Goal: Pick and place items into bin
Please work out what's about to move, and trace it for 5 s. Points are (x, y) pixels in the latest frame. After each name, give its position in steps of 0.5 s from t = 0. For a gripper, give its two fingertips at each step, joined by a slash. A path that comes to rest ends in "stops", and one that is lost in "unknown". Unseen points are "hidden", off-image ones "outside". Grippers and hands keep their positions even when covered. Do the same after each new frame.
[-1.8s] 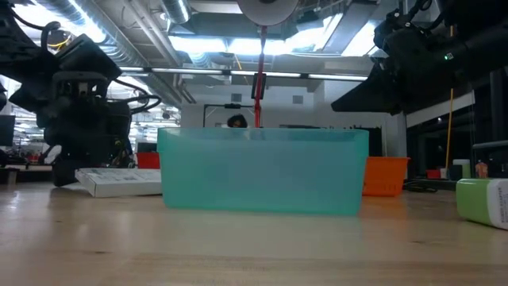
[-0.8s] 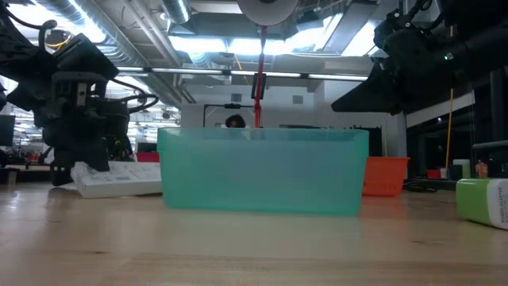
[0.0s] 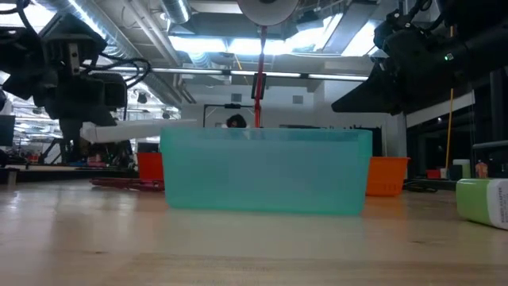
flat white box: (138, 130) (152, 91) (171, 50) (180, 49) (195, 49) (215, 64) (235, 84) (255, 103) (253, 139) (242, 187) (240, 196)
robot's left gripper: (115, 133)/(115, 129) (130, 101)/(128, 97) (153, 67)/(151, 65) (165, 64)/(163, 62) (173, 59)/(173, 57) (204, 59)/(204, 57) (226, 61)/(227, 58) (232, 111)/(234, 108) (235, 126)/(240, 121) (233, 130)/(242, 121) (237, 52)/(241, 41)
robot's right gripper: (333, 109)/(333, 109) (333, 109)/(333, 109) (331, 110)/(331, 110) (326, 104)/(326, 104) (323, 95)/(323, 95) (323, 95)/(323, 95) (329, 90)/(329, 90) (330, 89)/(330, 89) (331, 92)/(331, 92) (331, 92)/(331, 92) (331, 84)/(331, 84)

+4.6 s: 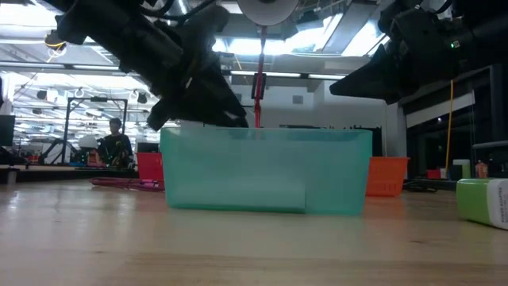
bundled red cable: (133, 184) (133, 184) (133, 184) (133, 184) (133, 184) (133, 184) (131, 184) (141, 161) (176, 104) (210, 47) (256, 38)
robot's left gripper: (236, 125)/(245, 116) (230, 38)/(232, 26) (180, 58)/(177, 51) (149, 98)/(140, 96) (123, 137)/(110, 144) (116, 174)/(100, 183) (119, 186)/(106, 191) (108, 187)/(106, 187) (140, 131)/(139, 131) (203, 51)/(203, 50) (259, 52)/(259, 52)
robot's right gripper: (331, 92)/(331, 92) (330, 79)/(330, 79) (333, 74)/(333, 74) (335, 72)/(335, 73) (335, 73)/(335, 73) (331, 76)/(331, 76) (332, 85)/(332, 85) (332, 85)/(332, 85) (332, 88)/(332, 88) (328, 78)/(328, 78) (315, 41)/(315, 50)

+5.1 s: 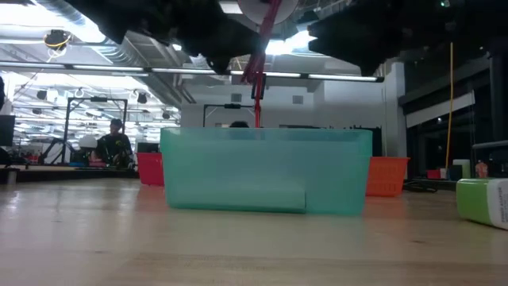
bundled red cable: (264, 37) (266, 42) (266, 44) (264, 38) (269, 29) (292, 37) (324, 56) (356, 76) (359, 107) (356, 135) (357, 154)
robot's left gripper: (265, 46)/(265, 45) (271, 44)/(270, 44) (271, 41)/(271, 40) (267, 33)/(267, 32) (265, 33)/(263, 30) (228, 26)/(222, 19) (219, 17)/(219, 17) (205, 40)/(205, 39) (197, 50)/(197, 50) (193, 60)/(193, 60) (192, 63)/(192, 63)
robot's right gripper: (309, 35)/(308, 47) (286, 6)/(287, 27) (246, 17)/(253, 31) outside/(261, 5) (260, 5)/(260, 5) (290, 25)/(290, 25) (313, 64)/(313, 64) (345, 75)/(345, 75) (349, 102)/(349, 102) (351, 134)/(351, 134) (349, 147)/(350, 147)

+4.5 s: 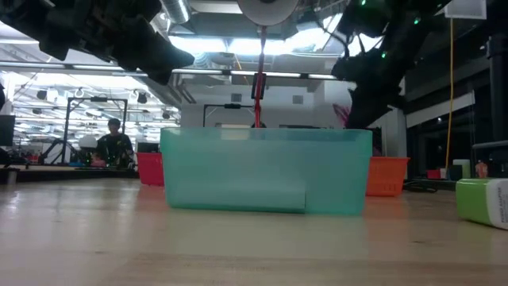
bundled red cable: (356, 135) (357, 154) (357, 173) (357, 185) stops
robot's left gripper: (193, 60)/(193, 60) (192, 63)/(192, 63) (191, 64)/(191, 64) (188, 72)/(188, 72) (188, 73)/(187, 73) (186, 77)/(186, 76) (184, 82)/(184, 81) stops
robot's right gripper: (351, 134)/(351, 134) (349, 147)/(350, 147) (347, 145)/(353, 146) (370, 139)/(374, 138) (390, 140)/(393, 139) (394, 146)/(397, 144) (391, 154)/(398, 152) (394, 173)/(402, 170) (405, 193)/(415, 190) (405, 194)/(412, 193) (414, 194)/(414, 194)

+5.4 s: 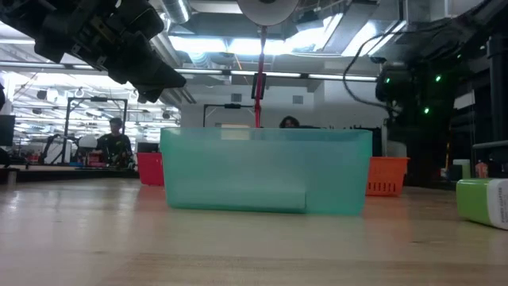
bundled black cable: (414, 179) (409, 140) (397, 119) (386, 107) (373, 108) (368, 115) (364, 131) (364, 153) (366, 173) stops
robot's left gripper: (185, 83)/(185, 82) (184, 84)/(184, 83) (185, 84)/(184, 84) (184, 84)/(184, 84) (184, 84)/(184, 84) (184, 86)/(183, 85) (182, 89)/(181, 88) stops
robot's right gripper: (422, 182)/(422, 182) (414, 143)/(414, 143) (399, 121)/(399, 121) (394, 110)/(394, 110) (386, 125)/(386, 125) (381, 122)/(381, 122) (365, 136)/(365, 136) (365, 152)/(367, 152) (358, 150)/(365, 150) (366, 122)/(370, 123) (429, 109)/(430, 109)

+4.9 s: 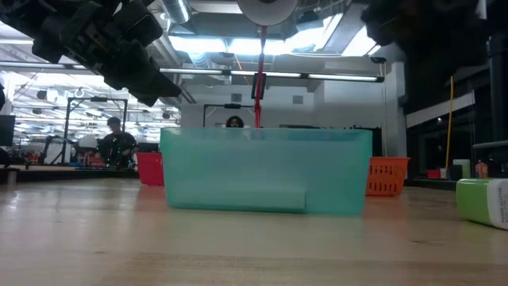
green and white bottle: (492, 203) (492, 203) (492, 203) (492, 203) (492, 203) (492, 203) (492, 203) (492, 203) (492, 203) (492, 204) (456, 123)
robot's left gripper: (180, 92)/(179, 92) (183, 86)/(183, 85) (183, 85)/(183, 85) (175, 80)/(175, 80) (168, 89)/(168, 89) (168, 89)/(167, 89) (167, 91)/(166, 91) (166, 92)/(166, 92) stops
robot's right gripper: (415, 111)/(416, 112) outside outside outside (501, 104)/outside (482, 149)/outside (480, 190)/outside (480, 224)/outside (495, 232)/outside outside (453, 139)/(481, 141)

